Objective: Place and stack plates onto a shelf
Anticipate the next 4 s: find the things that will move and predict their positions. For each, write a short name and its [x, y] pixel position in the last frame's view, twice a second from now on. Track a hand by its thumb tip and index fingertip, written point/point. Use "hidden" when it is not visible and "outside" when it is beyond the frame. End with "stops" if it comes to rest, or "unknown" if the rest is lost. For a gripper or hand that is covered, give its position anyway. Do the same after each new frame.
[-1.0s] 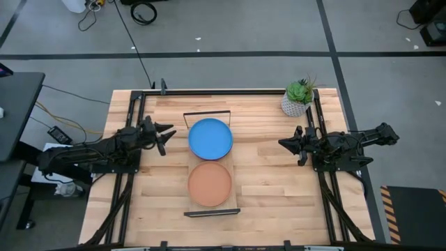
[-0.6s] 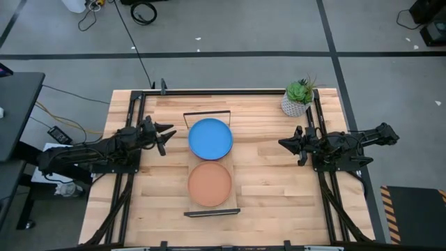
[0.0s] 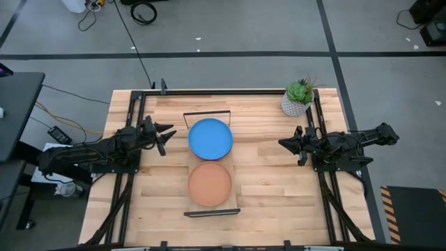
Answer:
human hand: outside outside outside outside outside outside [1, 198]/[8, 201] [3, 203]/[8, 207] [6, 207]/[9, 214]

